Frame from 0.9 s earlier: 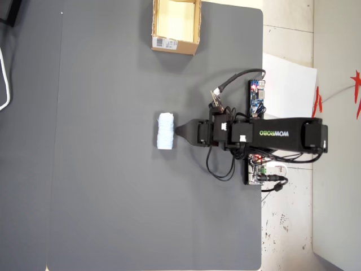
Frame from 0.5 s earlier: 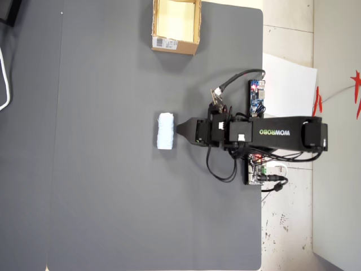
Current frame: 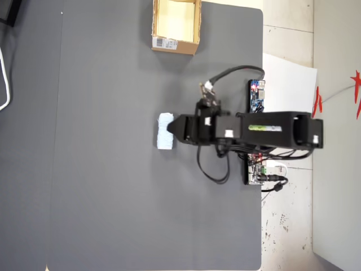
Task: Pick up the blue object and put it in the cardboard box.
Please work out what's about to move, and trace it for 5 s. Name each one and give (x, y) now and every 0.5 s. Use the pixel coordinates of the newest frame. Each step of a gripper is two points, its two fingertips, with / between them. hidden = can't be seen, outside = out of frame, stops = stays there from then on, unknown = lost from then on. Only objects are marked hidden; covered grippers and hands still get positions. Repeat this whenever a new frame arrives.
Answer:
light blue yarn spool: (165, 131) (165, 131) (163, 130) (163, 123) (167, 102) (170, 72) (173, 41) (176, 23) stops
black robot gripper: (167, 128)/(179, 130) (155, 128)/(176, 130) (153, 127)/(171, 129) (154, 120)/(169, 123) (160, 97)/(171, 103) (166, 60)/(173, 71) (172, 24)/(174, 40) (173, 27)/(175, 44) (167, 90)/(173, 101) (171, 122)/(175, 126) (175, 127)/(177, 128)

